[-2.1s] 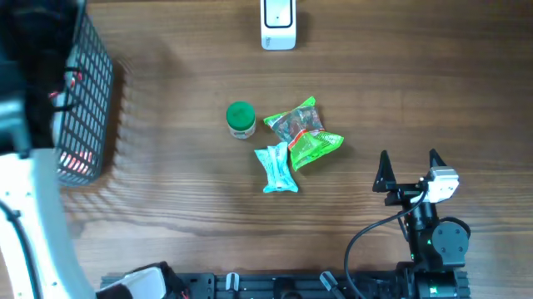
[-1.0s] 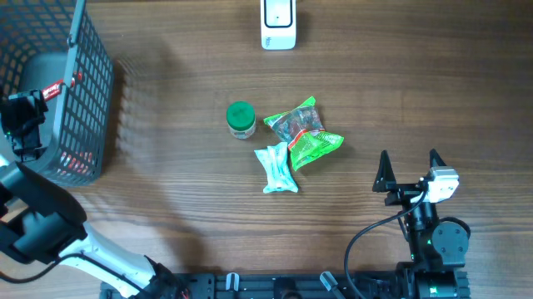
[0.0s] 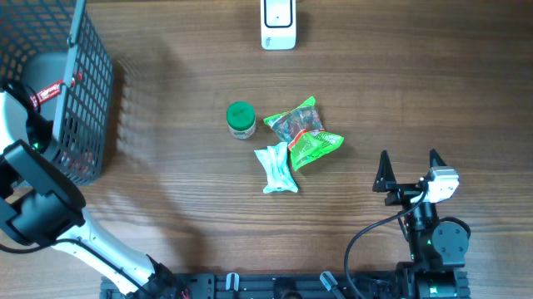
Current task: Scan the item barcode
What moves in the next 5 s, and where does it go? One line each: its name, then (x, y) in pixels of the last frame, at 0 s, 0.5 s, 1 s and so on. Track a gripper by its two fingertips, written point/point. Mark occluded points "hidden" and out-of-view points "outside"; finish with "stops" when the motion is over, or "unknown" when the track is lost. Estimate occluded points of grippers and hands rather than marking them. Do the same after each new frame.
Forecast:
small pink packet: (80, 162) (81, 155) (96, 118) (111, 82) (126, 45) (244, 85) (300, 126) (315, 168) (317, 185) (310, 178) (308, 177)
robot's left gripper: (71, 180)/(80, 145) (80, 164)/(81, 159) (54, 153)/(55, 150) outside (126, 37)/(127, 34) (262, 73)/(266, 71) (310, 124)/(313, 123) (318, 163)/(321, 163) (316, 181)/(324, 181) (303, 169)/(344, 166) (291, 126)/(337, 115)

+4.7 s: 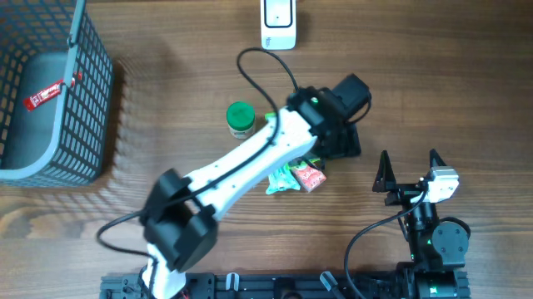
red stick sachet: (52, 91) hidden hidden hidden (53, 91) (54, 91) (55, 91) (58, 96) (51, 102) (46, 108) (47, 115)
robot's left gripper: (304, 155)/(348, 149) (259, 97)/(305, 81) (67, 72)/(98, 27) outside (10, 101)/outside (33, 61)/(33, 61) (56, 76)/(56, 76) (62, 85)/(62, 85) (71, 125)/(71, 125) (65, 110)/(65, 110) (53, 97)/(53, 97)

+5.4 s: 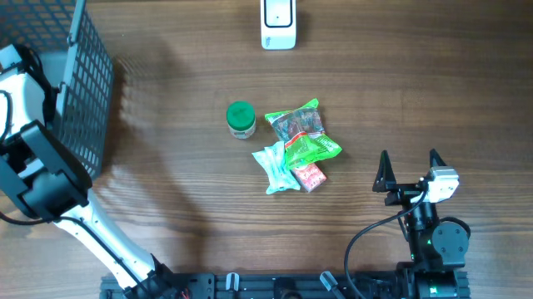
red stick sachet: hidden hidden (40, 121) (39, 121) (42, 120) (33, 108) (6, 80) (104, 68) (184, 96) (230, 149) (252, 169)
robot's left gripper: (55, 126)/(55, 126) (52, 136)/(60, 101) (26, 110)/(53, 80) (21, 128)/(51, 100) (34, 133)/(57, 111) (45, 123)/(45, 123) outside (86, 50)/(86, 50) (207, 142)/(207, 142) (249, 182)/(249, 182) (253, 179)/(265, 167)

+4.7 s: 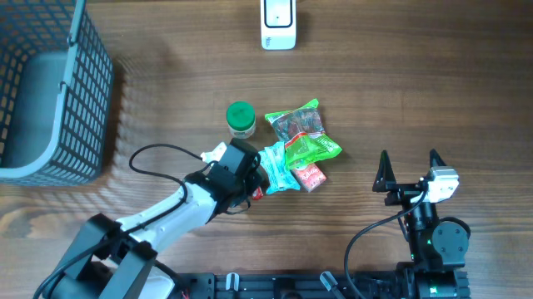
small pink packet: (308, 177) (312, 178) (319, 179) stops
green snack bag: (303, 135) (307, 132) (315, 126) stops
light blue packet: (277, 168) (282, 167) (289, 164) stops
robot's left gripper: (253, 179)/(253, 179) (253, 179)/(278, 155) (248, 189)/(273, 165) (235, 121)/(269, 106) outside outside outside outside outside outside/(60, 152) (26, 143)/(115, 170)
robot's right gripper: (385, 152)/(430, 150) (385, 152)/(430, 150) (385, 152)/(429, 150) (385, 152)/(429, 150) (385, 152)/(430, 150) (383, 145)/(424, 134) (343, 75)/(366, 65) (284, 42)/(287, 48) (220, 64)/(258, 67) (240, 57)/(285, 71) (241, 72)/(285, 87)

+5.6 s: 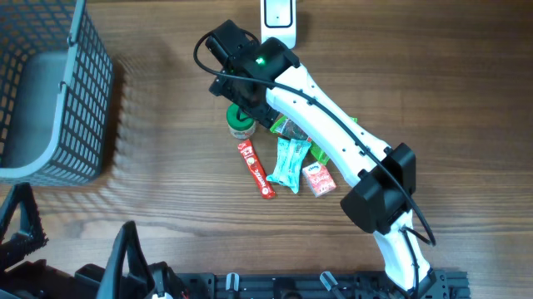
jar with green lid: (241, 120) (241, 120) (241, 120) (242, 122) (245, 122) (248, 121) (251, 120) stops
robot's left gripper: (26, 177)/(123, 210) (67, 217)/(162, 283) (61, 206)/(153, 268) (57, 206)/(151, 266) (46, 203)/(142, 259) (40, 202)/(136, 255) (34, 201)/(131, 251) (30, 244)/outside (30, 243)/outside (30, 243)/(133, 297) (20, 241)/(123, 292)
robot's right gripper: (224, 92)/(260, 116) (223, 106)/(255, 130) (220, 102)/(250, 126) (227, 121)/(249, 140) (234, 129)/(255, 140) (237, 134)/(274, 134) (240, 114)/(274, 127) (234, 116)/(262, 132) (233, 123)/(257, 139) (238, 128)/(258, 140) (240, 126)/(270, 139)

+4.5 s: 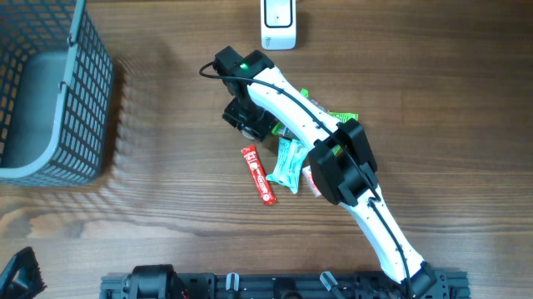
jar with green lid: (252, 121) (254, 120) (257, 119) (256, 119) (256, 119) (259, 121) (255, 133) (256, 132) (259, 119) (261, 103) hidden
robot's left gripper: (30, 243)/(133, 297) (20, 241)/(123, 292) (20, 240)/(123, 291) (19, 240)/(122, 291) (20, 240)/(122, 291) (14, 271)/outside (26, 237)/(125, 283) (17, 245)/(120, 293) (85, 198)/(154, 227) (121, 206)/(175, 222) (129, 213)/(180, 226)
robot's right gripper: (238, 128)/(258, 140) (240, 126)/(270, 139) (243, 122)/(275, 136) (239, 114)/(270, 131) (243, 117)/(263, 130) (248, 121)/(267, 133) (239, 136)/(262, 145) (245, 129)/(268, 141) (246, 130)/(269, 139) (261, 58)/(287, 63) (285, 26)/(314, 31)

